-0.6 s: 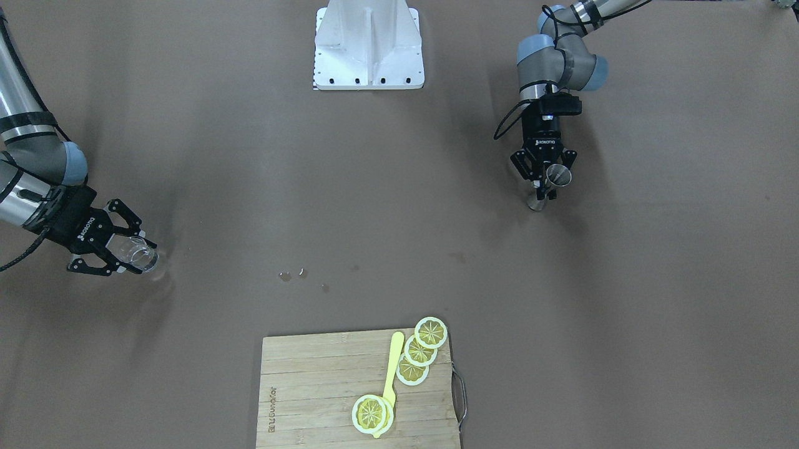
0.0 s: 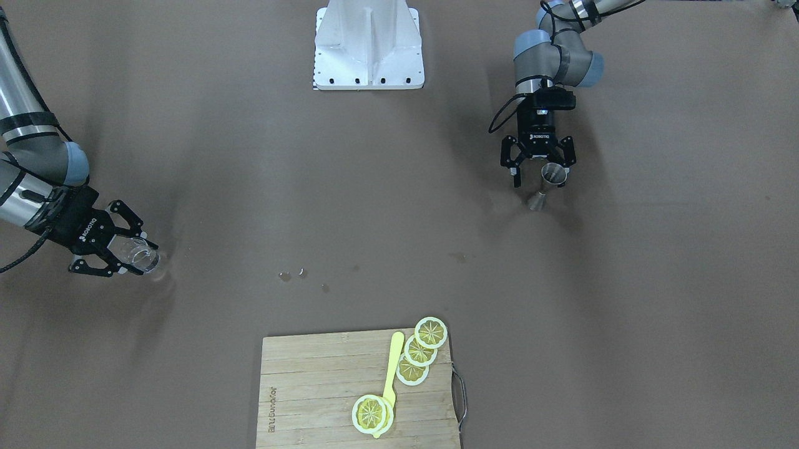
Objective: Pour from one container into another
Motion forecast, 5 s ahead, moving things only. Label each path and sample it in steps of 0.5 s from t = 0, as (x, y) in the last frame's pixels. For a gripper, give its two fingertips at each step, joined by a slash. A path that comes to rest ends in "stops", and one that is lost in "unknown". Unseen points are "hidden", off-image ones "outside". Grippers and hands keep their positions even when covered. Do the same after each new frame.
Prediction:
robot's left gripper: (560, 189)/(520, 189) (564, 172)/(522, 171) (569, 158)/(526, 156) (578, 142)/(531, 137) (573, 159)/(521, 150) (567, 177)/(511, 169) (564, 200)/(504, 191) (635, 243)/(576, 232) (741, 248)/(690, 246) outside/(763, 206) outside
robot's right gripper: (157, 247)/(143, 269) (158, 247)/(144, 269) (159, 244)/(144, 271) (163, 238)/(141, 275) (168, 240)/(144, 282) (169, 256)/(138, 301) (121, 300)/(73, 351) (39, 329)/outside outside outside outside

